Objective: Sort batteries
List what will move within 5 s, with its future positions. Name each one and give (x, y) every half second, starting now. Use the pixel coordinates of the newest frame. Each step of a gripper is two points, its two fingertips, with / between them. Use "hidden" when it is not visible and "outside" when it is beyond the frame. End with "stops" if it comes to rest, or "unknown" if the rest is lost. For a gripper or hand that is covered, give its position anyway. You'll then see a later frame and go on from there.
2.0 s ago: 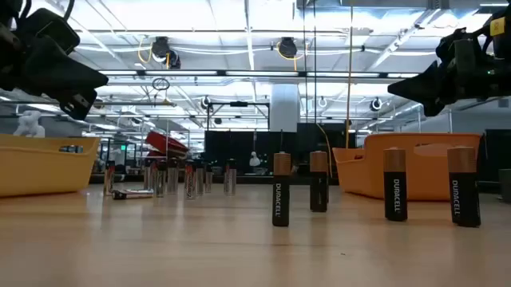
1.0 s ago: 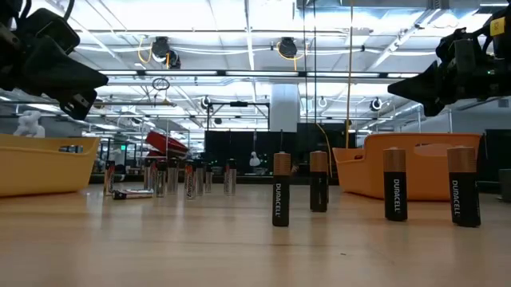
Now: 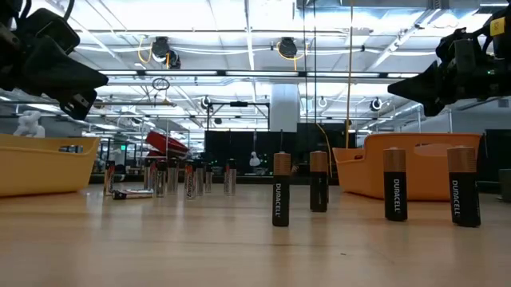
robot's left gripper: (103, 82)/(103, 82) (103, 82)/(103, 82) (103, 82)/(103, 82) (107, 83)/(106, 82) (119, 81)/(118, 80) (127, 83)/(126, 82) (137, 67)/(137, 66) (144, 61)/(139, 52) (153, 57)/(148, 48) (153, 60)/(147, 54) (153, 61)/(147, 55)
robot's right gripper: (388, 89)/(388, 89) (388, 89)/(388, 89) (388, 82)/(388, 82) (388, 92)/(388, 92) (389, 89)/(388, 93) (388, 68)/(387, 71) (375, 59)/(373, 62) (330, 39)/(326, 45) (410, 46)/(382, 78) (453, 130)/(418, 138) (490, 158)/(448, 160)

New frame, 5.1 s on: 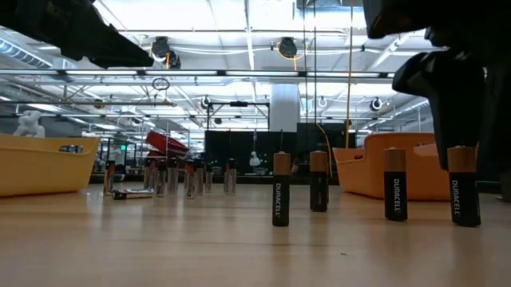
black and copper Duracell battery: (464, 187) (433, 203) (412, 214) (409, 214) (396, 213) hidden hidden hidden hidden hidden hidden
black and copper Duracell battery: (395, 184) (389, 183) (373, 192) (357, 204) stops
robot's left gripper: (153, 61)/(147, 55) (153, 61)/(147, 55) (152, 61)/(146, 55) (152, 61)/(146, 54) (152, 61)/(146, 54) (152, 63)/(148, 54) (159, 74)/(157, 65) (163, 75)/(162, 68) (154, 87)/(151, 83) (143, 103)/(136, 99) (154, 132)/(144, 132)
robot's right gripper: (488, 167)/(451, 167) (461, 172)/(441, 172) (484, 219)/(458, 211) (429, 217)/(409, 209) (422, 247)/(418, 245) (356, 80)/(355, 81) (402, 85)/(403, 83) (343, 67)/(345, 74) (313, 95)/(313, 103) (326, 98)/(328, 96) (328, 105)/(331, 108)

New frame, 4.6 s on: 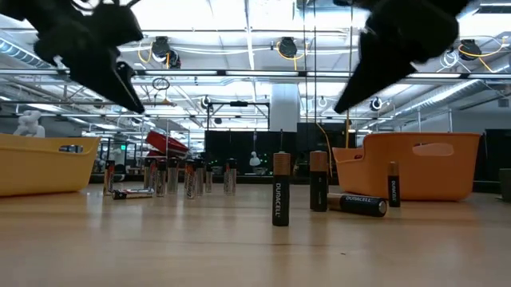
silver Energizer battery: (190, 179) (194, 179) (199, 182) (207, 189) (212, 193) stops
silver Energizer battery: (152, 175) (152, 175) (152, 175) (152, 175) (152, 175) (157, 151) (92, 103) hidden hidden hidden hidden
robot's left gripper: (143, 113)/(136, 111) (155, 134)/(144, 134) (157, 156)/(148, 158) (154, 163)/(145, 164) (157, 171)/(149, 172) (158, 168)/(155, 168) (94, 87)/(90, 82) (9, 153)/(2, 153) (27, 149)/(6, 147) (46, 164)/(26, 165) (73, 176)/(60, 179)
robot's right gripper: (338, 110)/(339, 108) (323, 108)/(326, 110) (310, 104)/(313, 105) (310, 104)/(314, 105) (310, 104)/(314, 105) (310, 104)/(314, 105) (313, 98)/(317, 101) (313, 91)/(318, 94) stops

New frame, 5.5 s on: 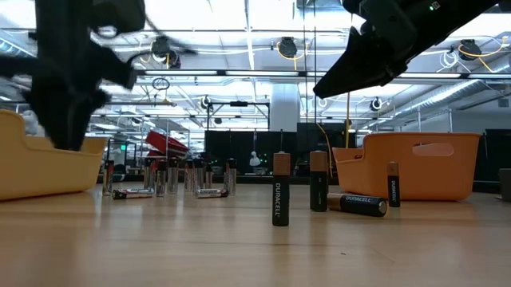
robot's left gripper: (77, 146)/(64, 146) (123, 118)/(109, 114) (120, 153)/(100, 157) (123, 171)/(104, 178) (117, 185)/(105, 188) (120, 168)/(118, 168) (29, 123)/(25, 122) (16, 180)/(9, 181) (27, 158)/(11, 159) (128, 132)/(118, 133) (146, 162)/(134, 166)

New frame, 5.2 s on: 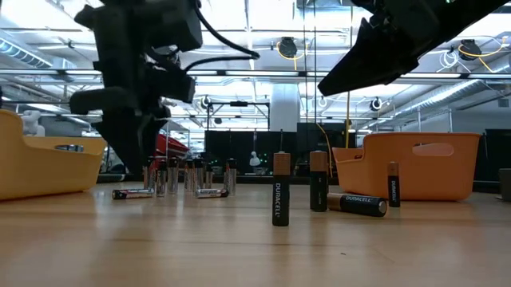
robot's left gripper: (150, 170)/(138, 175) (158, 182)/(148, 188) (148, 190)/(144, 193) (128, 166)/(125, 167) (11, 150)/(5, 150) outside (112, 133)/(98, 134) (152, 164)/(140, 166) (169, 178)/(160, 182) (179, 182)/(172, 185) (178, 181)/(174, 184)

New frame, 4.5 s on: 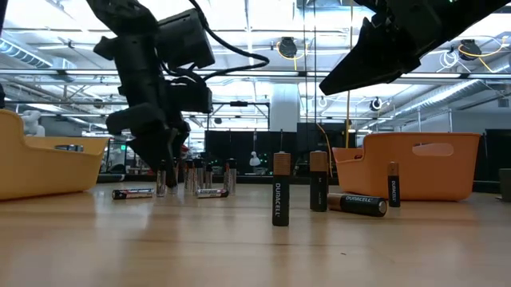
silver Energizer battery: (172, 176) (174, 176) (154, 155) (93, 115) (32, 88) hidden hidden hidden hidden hidden hidden
robot's left gripper: (179, 182)/(172, 185) (178, 181)/(174, 184) (171, 169)/(169, 169) (113, 111)/(112, 110) outside outside outside (110, 109)/(104, 108) (173, 141)/(166, 143) (183, 165)/(177, 167) (192, 172)/(187, 173)
robot's right gripper: (321, 88)/(324, 90) (321, 88)/(324, 90) (320, 89)/(324, 91) (318, 115)/(321, 114) (316, 113)/(320, 113) (315, 111)/(318, 111) (313, 108)/(316, 109) (297, 101)/(300, 105) (299, 123)/(301, 124) (302, 124)/(304, 125) (304, 124)/(306, 125)

